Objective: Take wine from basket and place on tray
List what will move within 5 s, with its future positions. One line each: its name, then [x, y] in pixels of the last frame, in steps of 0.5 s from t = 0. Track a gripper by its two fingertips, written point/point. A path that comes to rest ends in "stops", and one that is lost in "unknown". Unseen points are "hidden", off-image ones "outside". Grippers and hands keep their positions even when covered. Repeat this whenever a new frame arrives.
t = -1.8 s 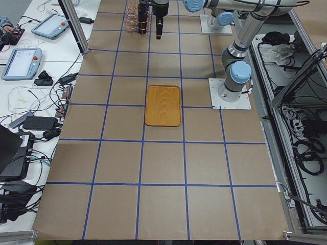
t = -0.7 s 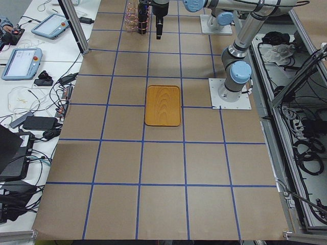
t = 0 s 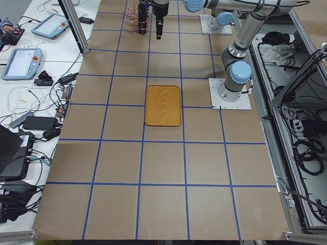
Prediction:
robot's right gripper: outside outside outside outside outside [143, 0]/outside [143, 2]/outside stops

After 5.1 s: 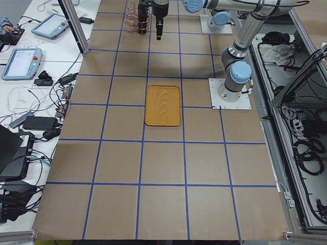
dark wine bottle: [143, 11] [143, 11] [143, 10] [143, 6] [143, 3] hidden hidden hidden hidden [160, 43] [162, 46]
robot's right gripper: [144, 3]/outside [144, 2]/outside [143, 1]/outside [143, 0]/outside outside outside outside outside [159, 24]/[160, 21] [163, 34]/[164, 31] [166, 36]/[166, 34]

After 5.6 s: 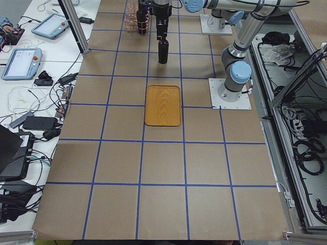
dark wine bottle: [163, 49] [163, 49] [163, 49] [163, 49] [163, 49] [163, 49] [163, 48] [163, 54] [162, 66] [162, 79] [164, 87]
robot's left gripper: [159, 40]/[159, 29] [158, 40]/[158, 29] [156, 40]/[154, 29] [157, 35]/[155, 25] [162, 40]/[160, 30] [165, 40]/[164, 31] [165, 38]/[165, 35] [162, 41]/[162, 38] [157, 46]/[158, 42] [160, 64]/[161, 60] [169, 78]/[170, 73]
robot's right gripper: [165, 36]/[166, 31] [159, 22]/[161, 15] [154, 7]/[156, 1] outside outside stops

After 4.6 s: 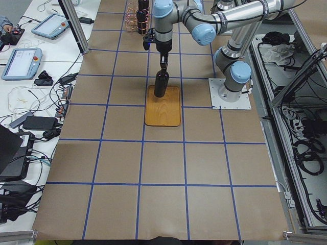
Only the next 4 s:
dark wine bottle: [161, 82] [165, 89] [165, 92] [164, 94] stops
robot's left gripper: [164, 70]/[165, 66] [169, 79]/[169, 75] [168, 82]/[169, 77] [168, 82]/[169, 76] [160, 75]/[161, 65] [147, 49]/[147, 38] [149, 37]/[149, 26] stops

